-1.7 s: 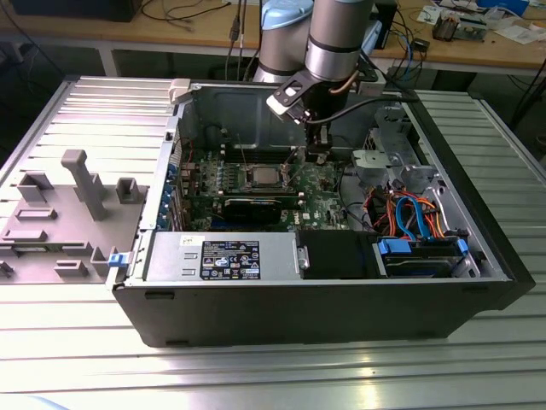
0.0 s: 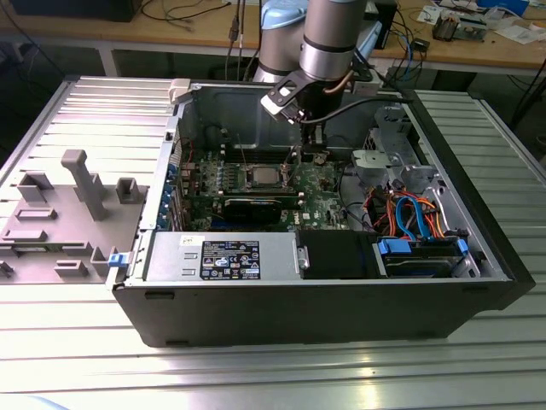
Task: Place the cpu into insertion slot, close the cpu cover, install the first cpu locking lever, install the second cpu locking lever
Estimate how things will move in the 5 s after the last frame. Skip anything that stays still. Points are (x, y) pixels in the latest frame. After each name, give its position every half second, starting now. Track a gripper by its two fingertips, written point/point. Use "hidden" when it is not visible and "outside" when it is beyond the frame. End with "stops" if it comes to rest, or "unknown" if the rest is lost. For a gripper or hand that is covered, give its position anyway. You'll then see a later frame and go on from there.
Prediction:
metal cpu socket cover: (291, 167) (290, 166) (290, 166) (289, 166) (289, 166) (285, 166) (275, 168) (269, 172) (267, 174) stops
gripper: (306, 163)/(306, 163) (305, 163)/(305, 163) (303, 163)/(303, 163) (302, 163)/(302, 163) (302, 163)/(302, 163) (302, 163)/(302, 163) (301, 163)/(301, 163) (281, 167)/(281, 167) (271, 170)/(271, 170) (268, 172)/(268, 172) (260, 173)/(260, 173)

